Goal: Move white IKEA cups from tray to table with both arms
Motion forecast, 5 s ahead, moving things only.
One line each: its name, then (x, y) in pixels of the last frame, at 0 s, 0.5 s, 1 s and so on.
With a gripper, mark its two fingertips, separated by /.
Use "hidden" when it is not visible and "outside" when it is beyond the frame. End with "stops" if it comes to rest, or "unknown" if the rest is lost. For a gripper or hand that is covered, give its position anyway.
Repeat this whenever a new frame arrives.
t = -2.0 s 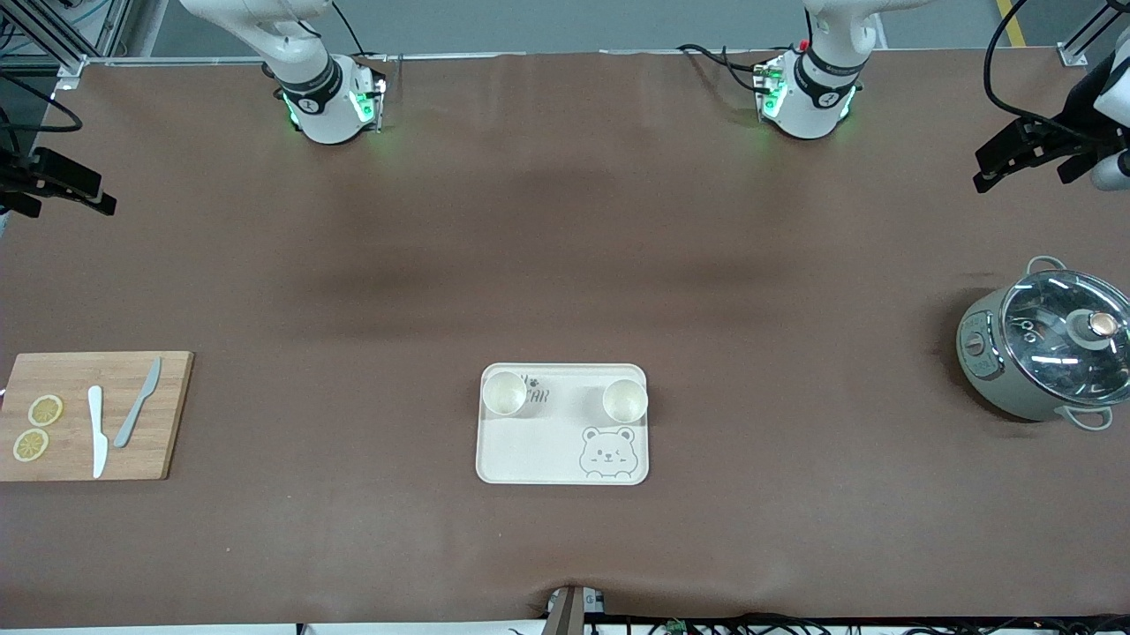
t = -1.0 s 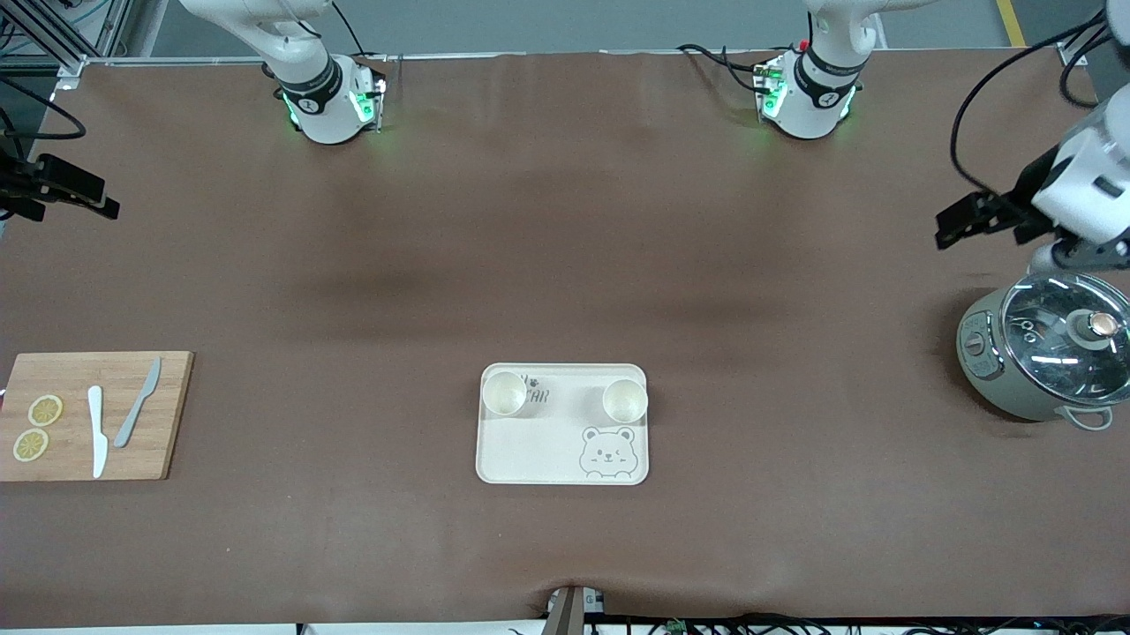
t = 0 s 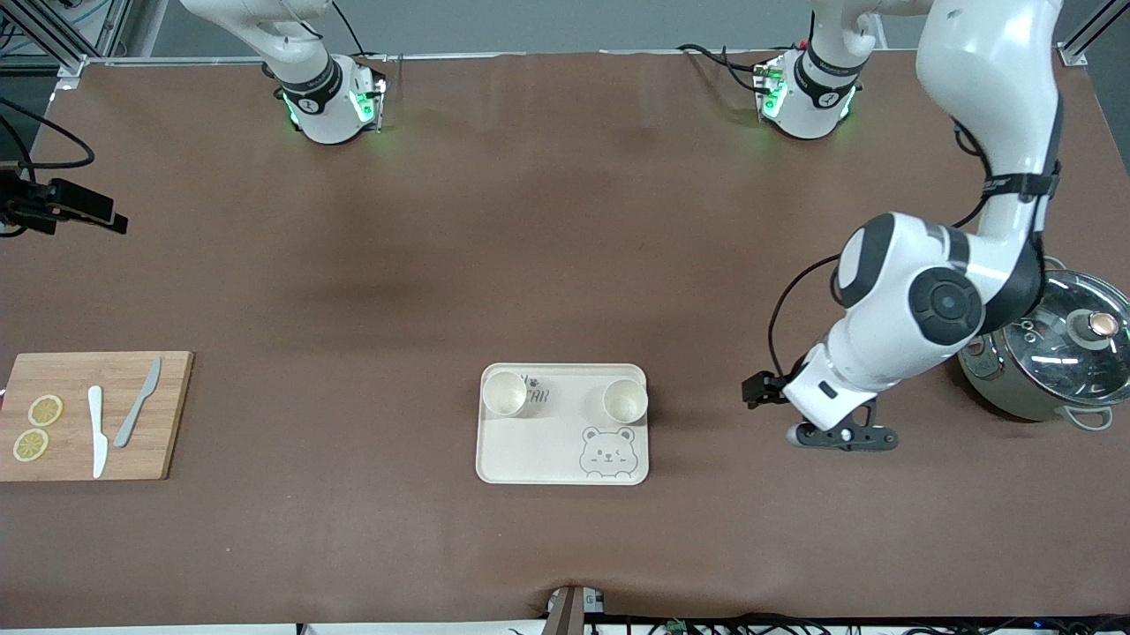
white cup: (623, 400) (623, 400) (623, 400) (644, 399) (690, 397) (736, 394) (819, 375) (843, 364) stops
white cup: (505, 393) (505, 393) (505, 393) (505, 393) (505, 393) (505, 393) (505, 393) (505, 393) (505, 392) (449, 378) (375, 360)
robot's left gripper: (751, 404)/(808, 408) (684, 420)/(736, 425) (630, 412)/(680, 418) (632, 407)/(660, 411) (642, 407)/(643, 407) (717, 404)/(719, 404) (847, 372)/(849, 372) (864, 365)/(866, 364) (848, 367)/(862, 366) (888, 352)/(944, 349) (970, 307)/(1039, 299)
robot's right gripper: (58, 228)/(124, 227) (76, 241)/(139, 241) (108, 269)/(168, 270) (145, 287)/(202, 292) (228, 293)/(279, 306) (365, 328)/(411, 350) (429, 347)/(467, 375) (476, 364)/(498, 384) (493, 378)/(501, 385) (485, 387)/(486, 388) (369, 367)/(370, 368)

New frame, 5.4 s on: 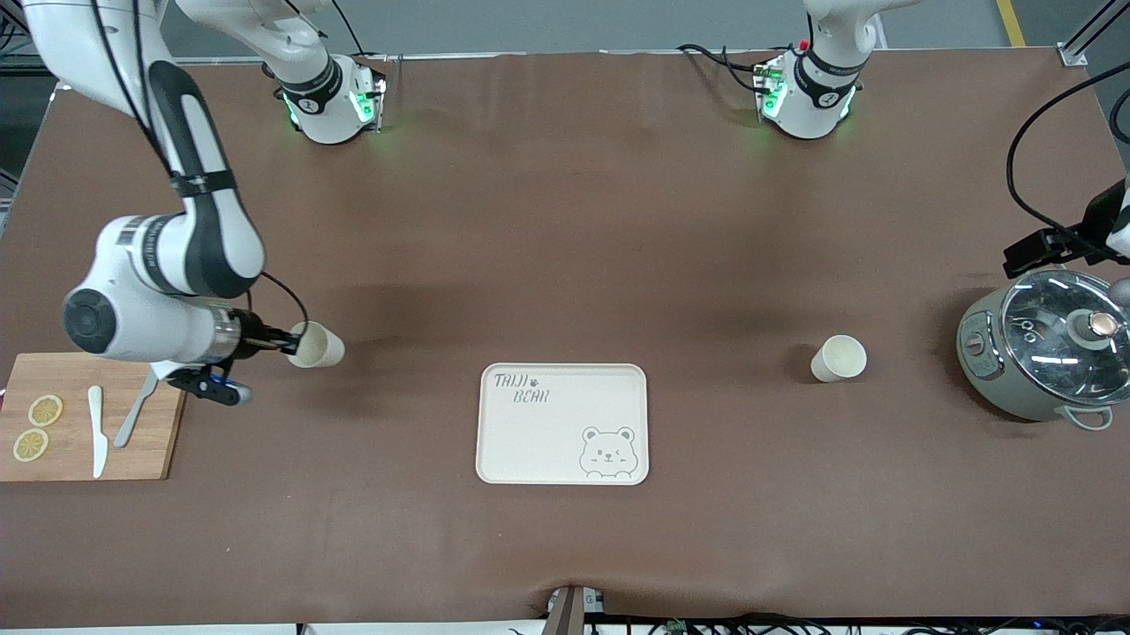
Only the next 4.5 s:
white cup: (316, 346) (293, 335) (274, 326) stops
robot's left gripper: (1010, 273)/(1084, 260) (1018, 262)/(1095, 249) (1014, 253)/(1091, 240) (977, 235)/(1053, 227) (950, 216)/(1024, 212) (953, 193)/(1027, 195) (951, 190)/(1025, 192) (949, 193)/(1022, 195) (956, 191)/(1031, 193) (958, 198)/(1032, 199)
robot's right gripper: (297, 340)/(298, 340) (247, 330)/(248, 331) (253, 325)/(255, 325) (219, 329)/(251, 332) (135, 348)/(188, 346) (83, 290)/(142, 284) (51, 225)/(120, 219) (35, 217)/(112, 213) stops

